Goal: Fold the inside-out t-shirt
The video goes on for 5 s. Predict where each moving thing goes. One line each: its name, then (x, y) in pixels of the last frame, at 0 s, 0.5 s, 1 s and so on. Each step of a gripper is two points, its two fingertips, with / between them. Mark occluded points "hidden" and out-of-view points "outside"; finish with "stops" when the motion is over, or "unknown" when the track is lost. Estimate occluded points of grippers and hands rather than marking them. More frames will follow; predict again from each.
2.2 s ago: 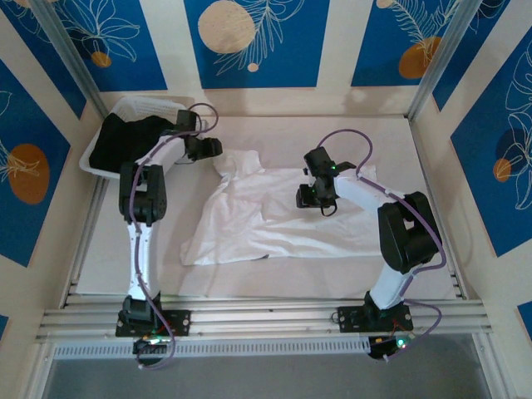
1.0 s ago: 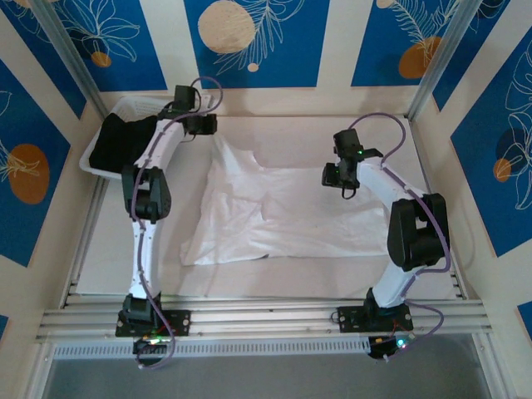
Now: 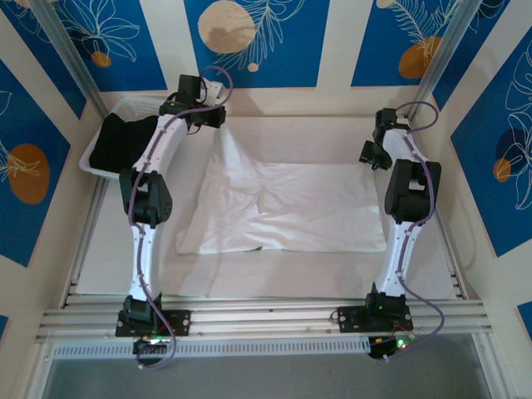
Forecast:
white t-shirt: (274, 204) (274, 204) (280, 206) (285, 210) (280, 220) stops
robot's left gripper: (225, 116)/(225, 116) (225, 118)/(225, 118) (216, 116)/(216, 116) (196, 162)/(196, 162) (193, 224)/(198, 223) (200, 190)/(214, 188) (217, 183)/(228, 187) (213, 180)/(213, 180) (192, 171)/(192, 171) (176, 172)/(186, 166) (190, 188)/(204, 185)
robot's right gripper: (365, 161)/(377, 165) (364, 164)/(372, 167) (371, 162)/(372, 162) (386, 174)/(386, 174) (377, 198)/(384, 203) (315, 181)/(329, 182) (304, 202)/(316, 203) (306, 204)/(317, 205) (312, 206)/(315, 206) (313, 207)/(315, 207) (302, 202)/(313, 201)

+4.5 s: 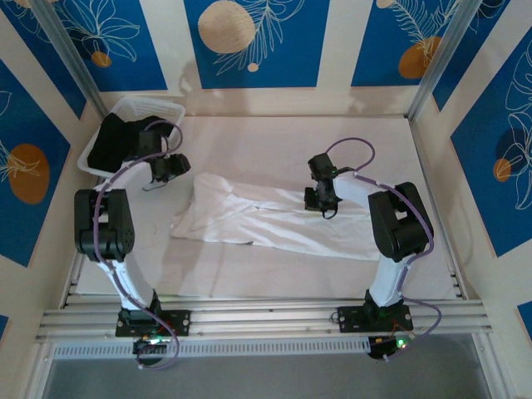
white t-shirt: (278, 219) (278, 219) (278, 219) (278, 219) (278, 219) (278, 219) (278, 219) (278, 219) (261, 216) (232, 202) (256, 209)
robot's left gripper: (176, 172)/(186, 166) (190, 189)/(204, 185) (208, 198)/(222, 198) (196, 207)/(210, 205) (186, 211)/(200, 207) (179, 207)/(196, 201) (190, 202)/(213, 198) (210, 205)/(216, 204) (197, 199)/(198, 199) (187, 166)/(188, 167) (278, 194)/(295, 200)
robot's right gripper: (313, 207)/(315, 207) (302, 202)/(313, 201) (264, 195)/(276, 193) (235, 194)/(241, 193) (238, 207)/(239, 207) (245, 238)/(252, 235) (243, 229)/(251, 225) (248, 225)/(256, 222) (259, 216)/(268, 213) (303, 198)/(313, 198) (320, 197)/(332, 199)

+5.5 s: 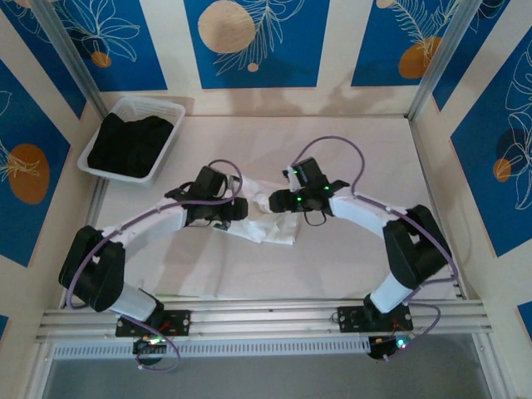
robot's left gripper: (222, 210)/(244, 210) (264, 223)/(281, 224) (278, 220)/(294, 227) (231, 204)/(249, 203) (226, 208)/(245, 208) (224, 208)/(243, 208) (222, 210)/(242, 210) (219, 209)/(238, 210) (234, 172)/(252, 171) (222, 187)/(240, 186) (221, 226)/(241, 228)
robot's right gripper: (274, 203)/(290, 201) (295, 181)/(301, 181) (306, 182)/(318, 185) (283, 191)/(288, 191) (305, 185)/(313, 186) (274, 186)/(293, 181) (306, 186)/(317, 184) (308, 185)/(325, 185) (284, 228)/(297, 228) (295, 208)/(305, 210) (282, 172)/(297, 172)

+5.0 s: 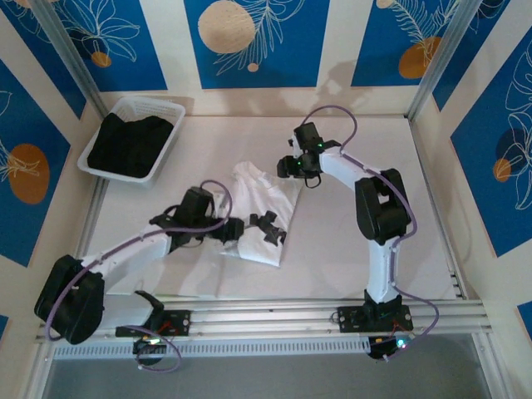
white t-shirt: (258, 214) (258, 214) (257, 214) (258, 201) (259, 187) (259, 178) (256, 190) (254, 196) (253, 196) (251, 197) (311, 184)
robot's left gripper: (221, 225)/(241, 227) (225, 166)/(243, 165) (240, 175)/(250, 174) (244, 170)/(244, 170) (235, 104)/(235, 104) (232, 186)/(232, 186) (230, 188)/(230, 188) (220, 180)/(229, 178) (217, 191)/(226, 188) (218, 197)/(227, 194) (203, 196)/(217, 193)
robot's right gripper: (282, 172)/(297, 172) (287, 182)/(306, 186) (280, 182)/(292, 185) (283, 178)/(285, 179) (290, 105)/(292, 106) (280, 188)/(282, 188) (278, 195)/(280, 196) (280, 181)/(291, 184) (276, 192)/(294, 198) (273, 198)/(276, 199) (338, 180)/(339, 180)

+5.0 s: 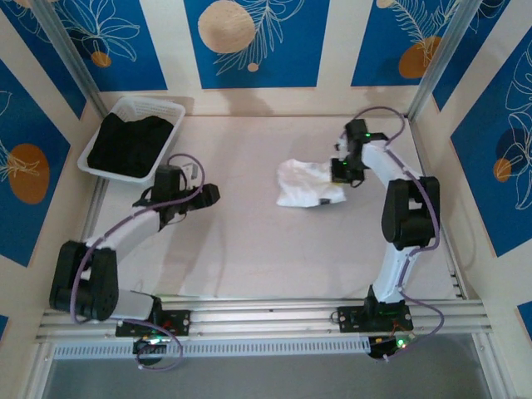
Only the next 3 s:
white t-shirt: (311, 184) (387, 174) stops
robot's left gripper: (203, 196)/(217, 192) (199, 209)/(214, 205) (176, 196)/(201, 192) (147, 202)/(178, 199) (157, 196)/(185, 197) (158, 191)/(187, 192) (158, 191)/(187, 192)
robot's right gripper: (336, 180)/(337, 180) (403, 165)/(416, 162) (360, 151)/(389, 147) (335, 201)/(364, 200) (338, 186)/(366, 186) stops

